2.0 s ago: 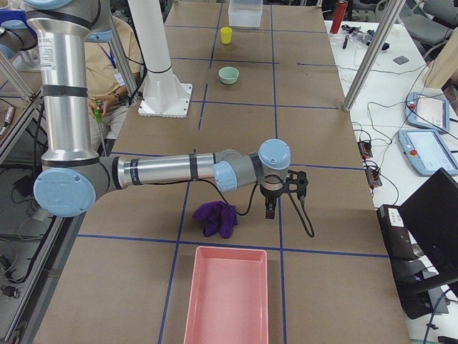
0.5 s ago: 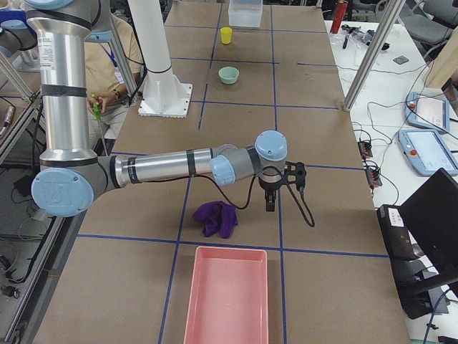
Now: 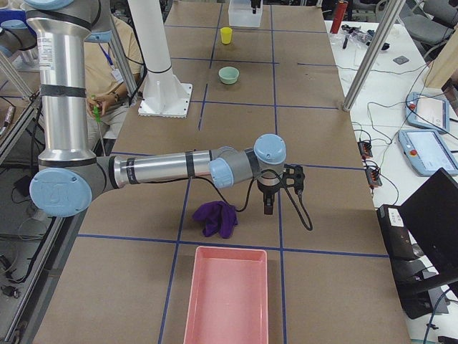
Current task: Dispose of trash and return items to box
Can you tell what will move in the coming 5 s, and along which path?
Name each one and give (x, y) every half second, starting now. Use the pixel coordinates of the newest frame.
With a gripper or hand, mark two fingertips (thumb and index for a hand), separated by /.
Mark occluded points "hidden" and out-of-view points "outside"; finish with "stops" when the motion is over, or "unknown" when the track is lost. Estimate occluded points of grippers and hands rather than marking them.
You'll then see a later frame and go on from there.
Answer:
yellow cup: (226, 35) (226, 35) (226, 35) (226, 35) (226, 35) (226, 35) (226, 35) (227, 30) (230, 24) hidden hidden
robot's left gripper: (257, 11)/(253, 16) (239, 20)/(236, 24) (231, 26)/(229, 31) (229, 27)/(227, 32) (227, 28)/(225, 34) (225, 31)/(223, 37) (225, 37)/(224, 38) (227, 37)/(227, 37) (231, 25)/(231, 26) (247, 4)/(247, 4) outside

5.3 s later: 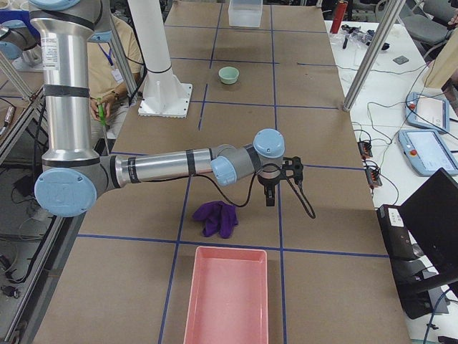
purple cloth: (216, 219) (216, 219) (216, 219) (216, 219) (216, 219) (216, 219) (216, 219) (216, 219) (216, 219) (223, 209) (232, 197)
hand on the left: (99, 109)/(98, 119) outside outside outside outside outside outside outside (96, 98)/(94, 108) stops
robot's left gripper: outside (247, 5)/(247, 5) (246, 11)/(246, 11) (245, 14)/(245, 14) (245, 14)/(244, 16) (252, 6)/(249, 12) outside (261, 0)/(259, 5) (256, 19)/(253, 24) (244, 39)/(243, 45) (234, 56)/(236, 62)
robot's right gripper: (268, 180)/(270, 202) (268, 180)/(270, 202) (268, 180)/(269, 202) (268, 180)/(269, 202) (269, 178)/(268, 199) (265, 174)/(265, 195) (246, 181)/(243, 201) (227, 191)/(222, 210) (222, 194)/(218, 211) (220, 207)/(219, 209) (232, 190)/(232, 190)

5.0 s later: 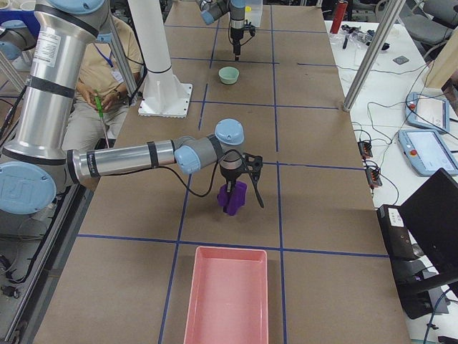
light green bowl: (228, 75) (228, 75) (228, 75) (230, 74) (233, 73) (241, 57) (252, 34) (264, 10) hidden hidden hidden
purple cloth: (232, 197) (238, 204) (244, 211) (237, 238) (227, 270) (222, 288) (220, 300) (218, 311) stops
hand on the left: (98, 98)/(97, 108) (98, 97)/(97, 108) (99, 96)/(97, 108) (100, 97)/(98, 109) (102, 98)/(100, 109) (102, 100)/(100, 111) (101, 102)/(99, 113) (101, 105)/(98, 115) stops
robot's left gripper: (234, 56)/(236, 62) (229, 68)/(231, 75) (228, 72)/(229, 77) (228, 75)/(228, 76) (229, 74)/(229, 74) (243, 60)/(243, 60) (258, 34)/(258, 34) (265, 10)/(264, 10) outside outside outside
robot's right gripper: (232, 189)/(232, 190) (241, 188)/(240, 189) (247, 196)/(247, 197) (244, 217)/(244, 218) (231, 254)/(231, 255) (219, 291)/(219, 293) (220, 295)/(218, 307) (243, 258)/(240, 287) (261, 205)/(260, 231) (258, 161)/(256, 184) (255, 148)/(252, 170)

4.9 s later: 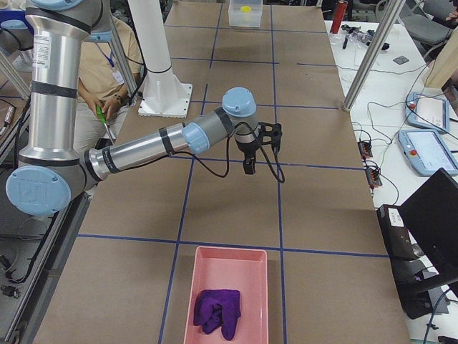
green-handled stick: (107, 129) (107, 130) (107, 131) (103, 132) (98, 132) (100, 133) (104, 133) (106, 135) (106, 136) (107, 138) (107, 140)
hand on the left: (101, 106)/(99, 117) (101, 108)/(98, 118) (100, 109)/(98, 119) (99, 110)/(96, 119) (97, 110)/(94, 117) (97, 111)/(94, 118) (98, 112)/(96, 119) (99, 113)/(97, 121) (100, 115)/(97, 122) (101, 116)/(98, 123) (104, 120)/(101, 127)
robot's left gripper: outside outside outside outside/(244, 1) outside outside outside outside/(251, 5) stops
robot's right gripper: (255, 150)/(253, 171) (254, 148)/(251, 170) (254, 148)/(251, 170) (254, 149)/(251, 170) (254, 149)/(251, 171) (254, 156)/(251, 178) (251, 164)/(249, 186) (253, 166)/(252, 188) (252, 176)/(252, 198) (251, 180)/(253, 202) (252, 180)/(254, 202)

